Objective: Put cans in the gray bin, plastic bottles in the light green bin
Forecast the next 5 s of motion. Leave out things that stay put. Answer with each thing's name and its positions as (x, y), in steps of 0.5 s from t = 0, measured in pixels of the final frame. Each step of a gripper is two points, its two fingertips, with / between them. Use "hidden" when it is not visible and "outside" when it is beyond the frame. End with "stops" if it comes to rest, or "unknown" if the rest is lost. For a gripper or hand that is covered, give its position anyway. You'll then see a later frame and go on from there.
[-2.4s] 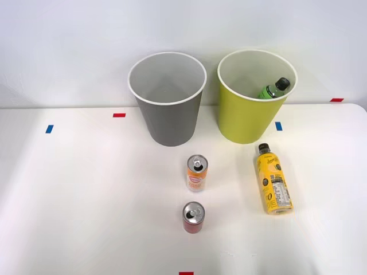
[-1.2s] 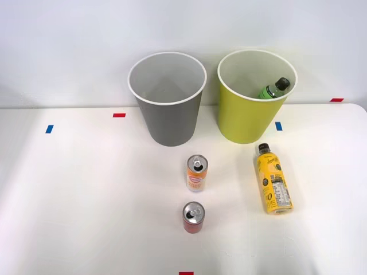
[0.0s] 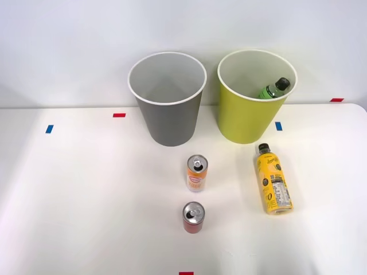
robot's right gripper: outside outside outside outside (281, 252)/(329, 248) (273, 224)/(316, 220) (263, 194)/(304, 193) (259, 177)/(300, 183) (257, 172)/(295, 177) (253, 170)/(290, 175) (254, 169)/(289, 174)

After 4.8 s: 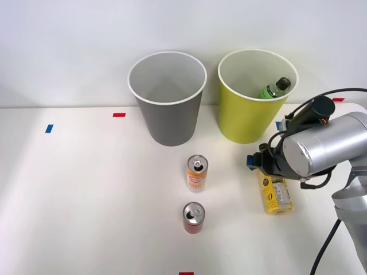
yellow plastic bottle: (274, 181) (274, 181) (274, 181) (274, 182) (274, 182) (282, 179) (292, 178) (294, 144) (293, 96) (294, 43) (277, 26)
robot's right gripper: (254, 168)/(290, 173) (254, 168)/(288, 174) (253, 169)/(287, 175) (257, 170)/(284, 174) (268, 174)/(273, 174) (271, 170)/(276, 170) (277, 165)/(282, 163) (274, 148)/(280, 147) (283, 80)/(289, 80) (290, 23)/(296, 24) (274, 8)/(280, 9)

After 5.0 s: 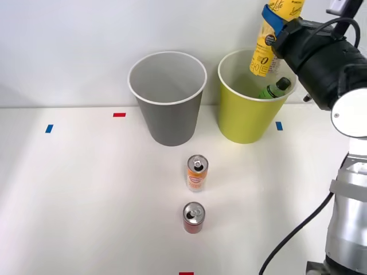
yellow plastic bottle: (277, 26) (266, 28) (258, 61) (257, 99) (252, 112) stops
green plastic bottle: (264, 101) (264, 101) (262, 102) (249, 108) (242, 106) stops
robot's right gripper: (274, 8)/(280, 9) (263, 13)/(268, 14) (253, 11)/(278, 13) (243, 9)/(282, 11) (258, 8)/(303, 5) (271, 45)/(323, 41) (298, 101)/(354, 101) (321, 138)/outside (325, 162)/outside (329, 183)/outside (321, 195)/outside

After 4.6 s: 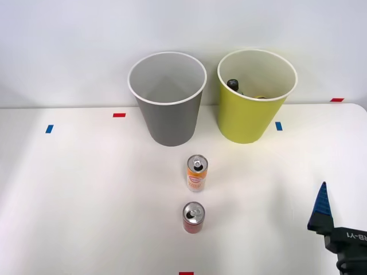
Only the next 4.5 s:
robot's right gripper: (328, 185)/outside (318, 203)/outside (287, 238)/(341, 239) (265, 256)/(317, 250) (268, 268)/(319, 264) stops

